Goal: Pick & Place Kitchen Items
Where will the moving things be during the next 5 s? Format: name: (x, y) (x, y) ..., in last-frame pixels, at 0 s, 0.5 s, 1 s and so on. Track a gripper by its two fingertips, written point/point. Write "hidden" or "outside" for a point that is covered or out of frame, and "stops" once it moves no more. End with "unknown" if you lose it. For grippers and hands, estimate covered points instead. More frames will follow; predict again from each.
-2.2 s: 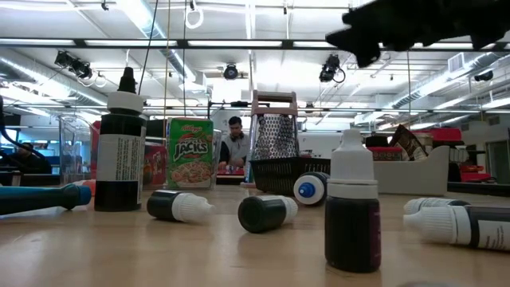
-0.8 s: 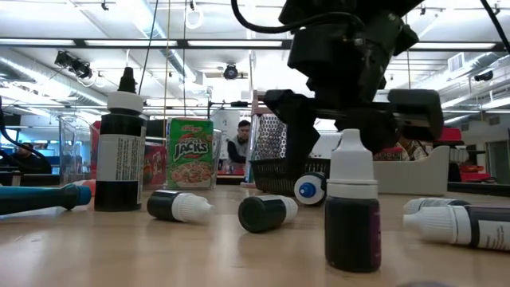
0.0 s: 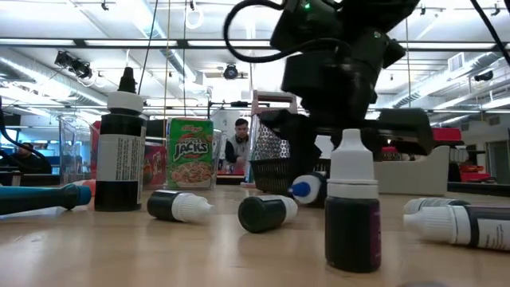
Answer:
blue food coloring bottle: (312, 189) (307, 130) (302, 72) (288, 132) (272, 149) (267, 156) stops
robot's right gripper: (316, 211)/(292, 203) (276, 63)/(268, 65) (283, 49)/(286, 58) (268, 112)/(278, 118) (251, 129)/(263, 134) (248, 142)/(260, 147) (245, 142)/(257, 146) (246, 142)/(258, 146) (241, 142)/(256, 147) (240, 130)/(255, 134) (242, 67)/(252, 75)

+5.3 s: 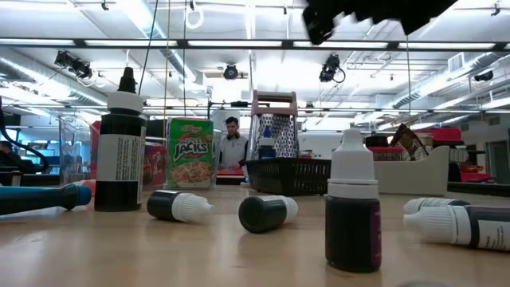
red food coloring bottle: hidden hidden hidden hidden hidden hidden hidden (308, 83) (292, 137) (292, 154) (294, 159)
robot's right gripper: outside outside outside outside outside outside outside (293, 69)/(298, 74) (267, 121)/(274, 124) (276, 140)/(284, 141) (274, 142)/(282, 144)

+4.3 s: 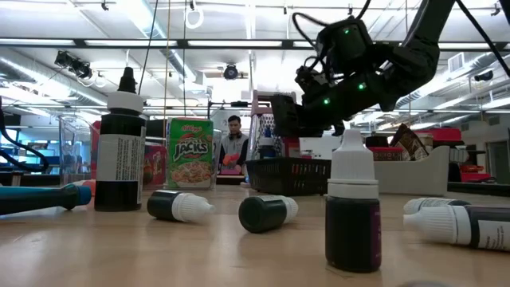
blue food coloring bottle: (267, 159) (274, 159) (278, 159) stops
red food coloring bottle: (291, 152) (293, 157) (295, 161) stops
large black food coloring bottle: (121, 146) (121, 146) (121, 146) (121, 146) (121, 146) (121, 146) (121, 146) (121, 146) (123, 146) (125, 147) (163, 135)
robot's left gripper: outside outside outside outside (191, 35)/(190, 28) (166, 58)/(156, 48) (154, 82)/(140, 71) (153, 98)/(139, 89) (153, 99)/(140, 90) (152, 109)/(138, 103) (169, 109)/(166, 106)
robot's right gripper: (273, 133)/(281, 135) (274, 142)/(281, 143) (273, 143)/(283, 145) (270, 131)/(282, 133) (260, 81)/(269, 89) (258, 80)/(267, 88) (258, 79)/(267, 88) (258, 80)/(267, 89) (258, 80)/(267, 89) (260, 91)/(269, 98) (264, 92)/(272, 97)

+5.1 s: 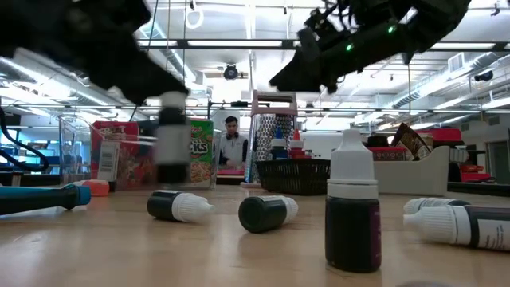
large black food coloring bottle: (172, 132) (257, 74) (281, 115) (283, 155) (283, 157) (283, 157) (284, 158) (289, 160) stops
robot's left gripper: (186, 99)/(185, 96) (256, 50)/(258, 47) (283, 93)/(286, 91) (282, 133)/(286, 132) (281, 135)/(286, 135) (280, 135)/(284, 135) (277, 135)/(286, 134) (280, 120)/(290, 120) (267, 77)/(273, 73) (137, 150)/(131, 148) (106, 158)/(94, 160)
robot's right gripper: (269, 84)/(277, 89) (324, 60)/(331, 65) (337, 77)/(341, 83) (337, 77)/(341, 82) (337, 77)/(341, 82) (337, 77)/(341, 82) (337, 77)/(341, 82) (337, 77)/(341, 82) (338, 75)/(340, 82) (342, 86)/(342, 93) (333, 61)/(331, 73)

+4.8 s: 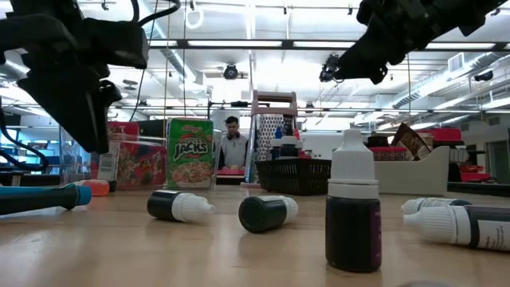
small orange dropper bottle: (88, 188) (88, 188) (88, 188) (88, 188) (88, 188) (88, 188) (69, 189) (76, 189) (76, 189) (162, 132) (233, 85)
clear bin of cereal boxes: (140, 155) (140, 155) (140, 155) (124, 155) stops
robot's left gripper: (103, 158)/(94, 157) (111, 159)/(98, 161) (119, 160)/(109, 162) (95, 189)/(83, 196) (103, 188)/(91, 194) (101, 189)/(88, 195) (104, 184)/(85, 187) (98, 185)/(81, 188) (79, 200)/(61, 206) (132, 173)/(126, 173) (256, 72)/(257, 69)
robot's right gripper: (336, 66)/(333, 77) (333, 60)/(331, 73) (333, 60)/(331, 73) (333, 60)/(331, 72) (333, 60)/(330, 72) (333, 60)/(330, 72) (332, 59)/(330, 71) (332, 58)/(330, 70) (332, 58)/(330, 71) (332, 58)/(330, 70) (330, 52)/(327, 65)

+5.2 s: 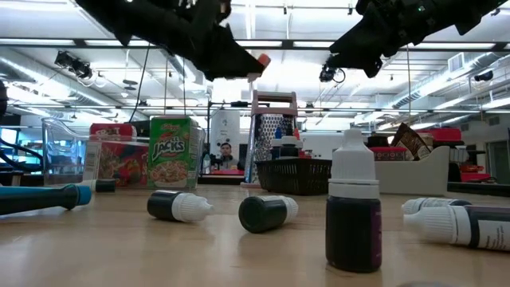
small orange dropper bottle: (257, 69) (314, 131) hidden hidden hidden hidden hidden hidden hidden hidden hidden
small dark dropper bottle with white cap: (437, 208) (437, 208) (437, 208) (437, 208) (437, 208) (437, 208) (437, 208) (437, 208) (426, 208) (409, 208) (394, 207)
robot's left gripper: (260, 78)/(261, 75) (312, 137)/(315, 138) (302, 156)/(308, 160) (299, 111)/(304, 113) (237, 53)/(238, 51) (203, 77)/(201, 72) (206, 72)/(204, 70) (209, 76)/(211, 75) stops
robot's right gripper: (329, 51)/(327, 64) (329, 50)/(326, 63) (331, 55)/(328, 67) (331, 55)/(328, 67) (323, 28)/(311, 45) outside/(298, 16) outside/(379, 13) outside/(490, 88) outside outside/(503, 256) (439, 186)/(428, 189)

